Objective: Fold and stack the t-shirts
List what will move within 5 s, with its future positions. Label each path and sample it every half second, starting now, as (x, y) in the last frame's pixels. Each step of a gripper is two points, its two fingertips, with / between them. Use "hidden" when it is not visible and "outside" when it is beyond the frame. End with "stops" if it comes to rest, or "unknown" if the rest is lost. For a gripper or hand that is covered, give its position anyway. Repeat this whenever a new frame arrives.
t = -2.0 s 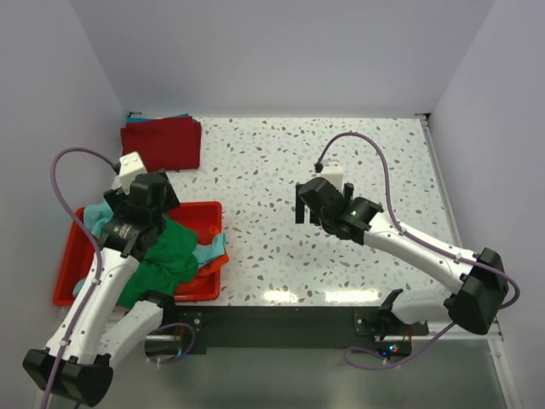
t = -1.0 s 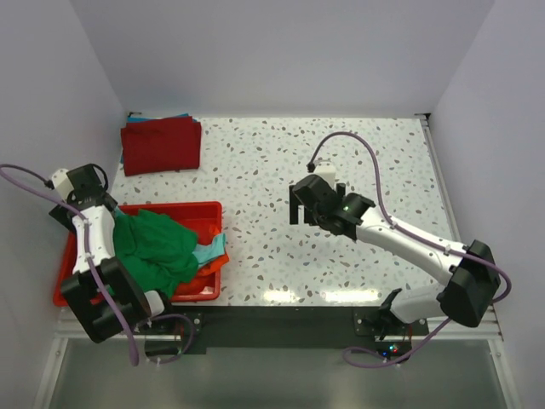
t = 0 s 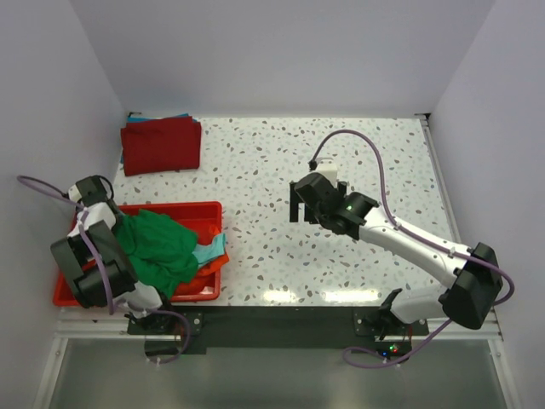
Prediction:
turquoise t-shirt: (136, 248) (125, 226) (98, 164) (95, 137) (104, 106) (210, 93) (308, 178) (315, 191) stops
green t-shirt: (153, 254) (139, 245) (134, 236) (132, 235) (139, 238) stops
robot's left gripper: (107, 232)/(107, 232) (80, 193)/(80, 193) (59, 147)/(59, 147) (46, 97)/(46, 97) (40, 31)/(40, 31) (191, 16)/(191, 16) (261, 108)/(286, 108) (236, 199)/(260, 200) (271, 233)/(292, 236) (285, 225)/(304, 228) (289, 225)/(294, 226)
robot's right gripper: (295, 211)/(326, 210) (294, 214)/(324, 213) (293, 218)/(323, 217) (294, 218)/(324, 216) (300, 213)/(331, 213) (338, 193)/(371, 199) (363, 197)/(397, 207) (344, 225)/(375, 232) (338, 244)/(367, 253) (338, 242)/(367, 251) (335, 241)/(363, 250)

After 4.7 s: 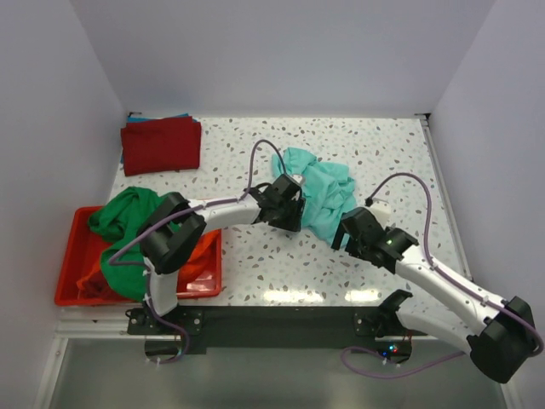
turquoise t-shirt: (316, 193) (316, 193) (314, 193) (303, 192) (291, 192) (296, 184) (314, 160) (315, 168) (290, 111) (288, 139) (307, 209)
robot's left gripper: (287, 226)/(300, 229) (289, 227)/(291, 227) (266, 197)/(266, 197) (226, 184)/(226, 184) (212, 183)/(212, 183) (215, 171)/(215, 171) (226, 118)/(226, 118) (227, 126)/(227, 126) (178, 8)/(178, 8) outside (284, 113)/(307, 113)
robot's right gripper: (337, 242)/(366, 251) (333, 242)/(361, 250) (337, 231)/(361, 242) (332, 230)/(353, 239) (329, 235)/(339, 239) (356, 195)/(356, 195) (401, 130)/(401, 130) (404, 167)/(404, 167) (425, 142)/(425, 142) (420, 164)/(420, 164) (396, 218)/(396, 218)

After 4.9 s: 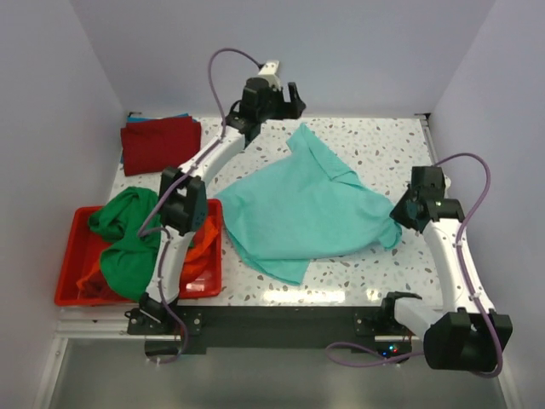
turquoise t-shirt: (307, 209) (307, 211) (307, 211) (312, 209) (323, 200) (328, 195) stops
robot's left gripper: (283, 102)/(305, 102) (264, 150)/(290, 149) (254, 206)/(279, 203) (267, 199)/(290, 196) (286, 169)/(307, 170) (288, 151)/(309, 154) (254, 194)/(275, 198) (248, 242)/(264, 243) (258, 245)/(273, 246) (263, 246)/(275, 246) (272, 245)/(273, 245)
robot's right gripper: (396, 217)/(396, 217) (393, 220)/(393, 220) (387, 228)/(387, 228) (388, 233)/(388, 233) (387, 242)/(387, 242) (383, 238)/(383, 238) (377, 229)/(377, 229) stops

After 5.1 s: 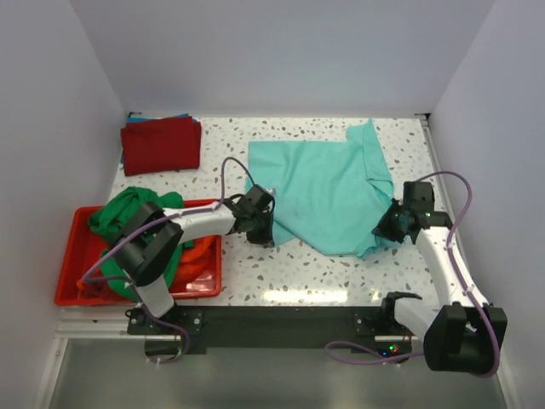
turquoise t-shirt: (327, 193) (315, 177) (300, 182) (288, 186) (288, 186) (288, 186) (287, 185) (284, 184) (281, 186) stops
robot's left gripper: (273, 245)/(273, 245) (221, 181)/(221, 181) (200, 190)/(200, 190) (203, 199)/(203, 199) (202, 206)/(202, 206) (202, 207)/(202, 207) (193, 211)/(193, 211) (184, 219)/(184, 219) (194, 225)/(194, 225) stops
robot's right gripper: (374, 231)/(374, 231) (381, 215)/(381, 215) (371, 218)/(389, 230) (351, 231)/(364, 237) (342, 209)/(349, 212) (337, 209)/(343, 212) (343, 208)/(343, 208) (364, 197)/(364, 197) (354, 228)/(366, 234) (349, 222)/(358, 225) (349, 224)/(354, 225)

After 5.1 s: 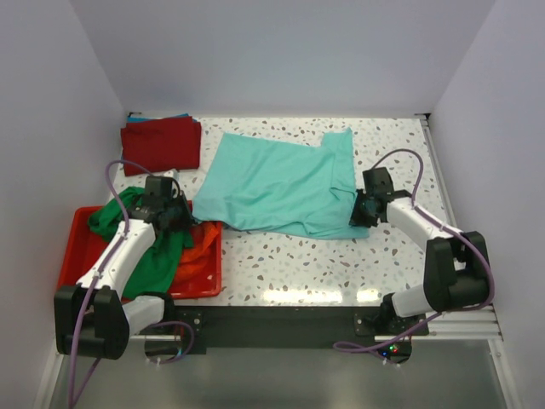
turquoise t-shirt: (280, 187) (283, 185) (298, 148) (315, 106) (324, 134) (320, 168) (341, 127) (353, 127) (333, 184) (318, 223) (316, 228)
robot's left gripper: (197, 223)/(197, 223) (198, 222)/(198, 222) (220, 134)/(220, 134) (202, 52)/(202, 52) (166, 35)/(166, 35) (236, 102)/(236, 102) (231, 80)/(231, 80) (196, 54)/(196, 54) (236, 78)/(236, 78) (242, 145)/(261, 135) (240, 177)/(262, 170)
robot's right gripper: (351, 223)/(353, 223) (355, 206)/(355, 206) (378, 120)/(378, 120) (432, 42)/(432, 42) (518, 14)/(518, 14) (397, 74)/(397, 74) (439, 57)/(439, 57) outside (446, 56)/(446, 56) (387, 112)/(419, 121) (351, 180)/(380, 186)

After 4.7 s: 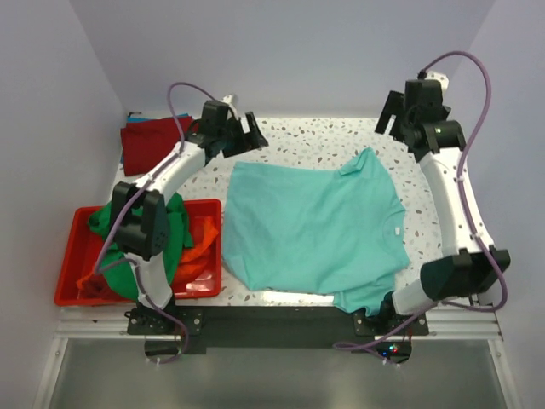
turquoise t-shirt: (316, 228) (316, 228) (315, 228) (321, 206) (325, 192) stops
robot's left gripper: (245, 151)/(266, 143) (239, 187)/(262, 182) (242, 189)/(265, 186) (252, 164)/(275, 161) (261, 150)/(282, 149) (248, 138)/(272, 138) (236, 197)/(259, 200) (236, 205)/(258, 207) (238, 209)/(253, 209) (235, 215)/(239, 215) (232, 213)/(247, 213)
robot's right gripper: (386, 125)/(417, 135) (346, 200)/(374, 207) (342, 209)/(367, 216) (349, 185)/(374, 193) (347, 166)/(371, 175) (340, 179)/(365, 188) (331, 199)/(355, 209) (331, 204)/(355, 214) stops

